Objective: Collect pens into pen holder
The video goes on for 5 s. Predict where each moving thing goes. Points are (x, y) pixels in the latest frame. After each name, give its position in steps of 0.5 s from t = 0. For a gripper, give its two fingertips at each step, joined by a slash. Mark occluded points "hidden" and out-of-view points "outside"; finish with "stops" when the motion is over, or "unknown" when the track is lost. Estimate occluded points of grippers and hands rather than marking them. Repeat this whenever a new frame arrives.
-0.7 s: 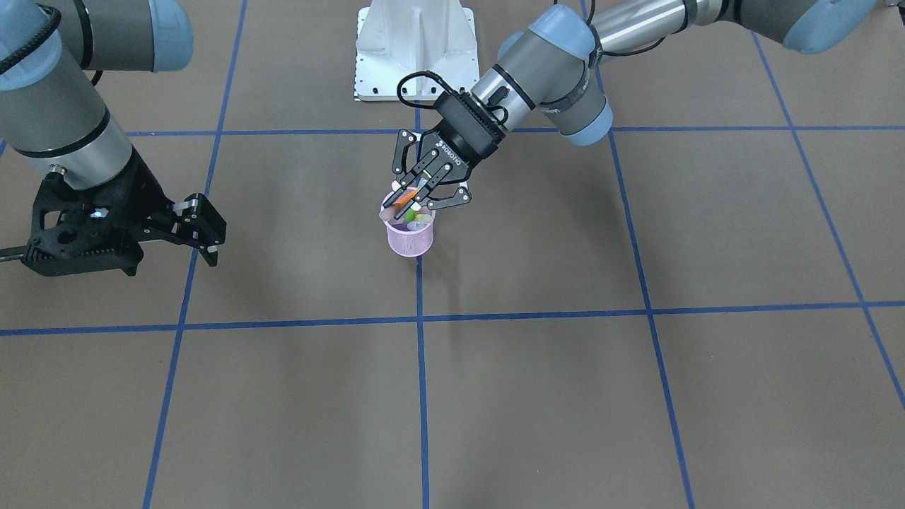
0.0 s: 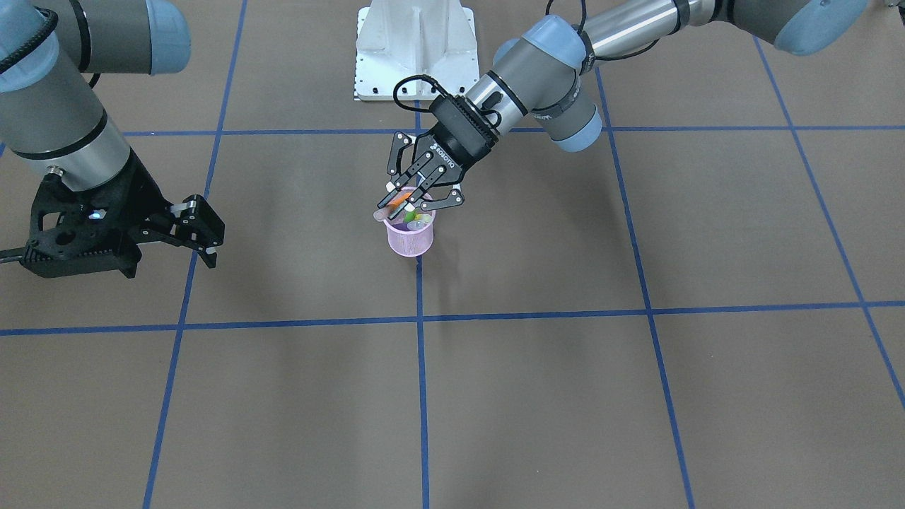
orange pen: (397, 202) (400, 211) (403, 221) stops
robot's left gripper: (388, 217)/(380, 208) (392, 219)/(367, 191) (416, 227)/(373, 184) (515, 231)/(464, 196) (690, 228)/(630, 198) outside/(858, 185) outside outside outside outside outside
robot's right gripper: (212, 263)/(138, 273) (211, 264)/(137, 274) (206, 265)/(132, 276) (110, 278)/(27, 294) outside outside outside outside outside stops

